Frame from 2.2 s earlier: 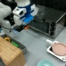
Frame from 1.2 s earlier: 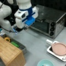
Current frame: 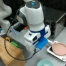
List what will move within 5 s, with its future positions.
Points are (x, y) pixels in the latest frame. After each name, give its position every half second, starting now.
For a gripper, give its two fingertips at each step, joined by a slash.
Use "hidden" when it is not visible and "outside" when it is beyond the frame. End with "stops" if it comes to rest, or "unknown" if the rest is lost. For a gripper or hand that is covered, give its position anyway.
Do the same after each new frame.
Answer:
gripper: (37, 51)/(44, 44) (40, 61)/(47, 53) outside/(48, 59) outside/(48, 59) outside/(48, 60) outside/(49, 63) outside/(49, 65) outside/(49, 65) outside outside outside

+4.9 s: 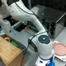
gripper: outside outside/(47, 64) (49, 63)/(50, 60) (56, 54)/(57, 52) (59, 49)/(60, 47) (61, 48)/(62, 46) (60, 50)/(63, 47) (59, 52)/(64, 46) (59, 51)/(65, 44) (57, 48)/(62, 41) (52, 45)/(58, 39)

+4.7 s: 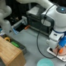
gray drawer: (11, 46) (11, 46) (11, 46) (11, 46) (11, 46) (11, 46) (11, 46) (11, 46) (11, 46) (13, 45) (16, 43)
yellow toy bell pepper: (7, 40) (7, 40) (7, 40) (7, 40) (7, 40) (7, 40) (7, 40) (7, 40) (8, 40) (9, 39) (12, 37)
green toy vegetable: (15, 45) (15, 45) (15, 45) (15, 45) (15, 45) (15, 45) (15, 45) (15, 45) (15, 44) (17, 43) (19, 41)
gripper: (56, 48)/(61, 41) (49, 44)/(55, 38) (37, 40)/(43, 35) (28, 38)/(35, 33) (21, 37)/(27, 31) (17, 37)/(24, 32) (16, 41)/(22, 35) (16, 43)/(22, 37) (17, 42)/(23, 37) (19, 41)/(25, 36) (22, 38)/(28, 34)

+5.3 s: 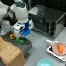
gripper: (23, 38)/(29, 34) (22, 40)/(28, 35) (19, 43)/(25, 38) (19, 43)/(26, 37) (20, 40)/(26, 34) (28, 37)/(34, 32) (34, 39)/(41, 33) (43, 41)/(48, 35) (51, 44)/(56, 38) (57, 47)/(62, 41) (58, 48)/(64, 42)

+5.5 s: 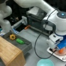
orange toy carrot: (61, 49) (61, 49) (61, 49) (61, 49) (61, 49) (62, 50) (64, 51) stops
pink pan with white handle: (59, 48) (59, 49) (60, 49) (60, 49) (60, 49) (60, 49) (62, 50) stops
gripper: (56, 48)/(64, 44) (55, 50)/(63, 47) (55, 51)/(62, 47) (55, 50)/(62, 46) (56, 49)/(62, 46) (58, 48)/(60, 47) (60, 48)/(60, 48) (60, 48)/(60, 48) (59, 49)/(62, 47) (57, 50)/(64, 46) (57, 50)/(64, 46)

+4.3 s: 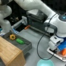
orange toy carrot: (64, 51) (64, 51) (64, 51) (64, 51) (64, 51) (64, 51) (64, 52) (64, 52) (64, 52) (64, 52) (65, 52)
gripper: (57, 49)/(63, 46) (57, 50)/(64, 46) (57, 50)/(64, 46) (57, 50)/(64, 46) (57, 49)/(64, 45) (57, 49)/(64, 45) (56, 51)/(64, 47) (57, 54)/(65, 49) (59, 54)/outside (59, 55)/outside (60, 54)/outside

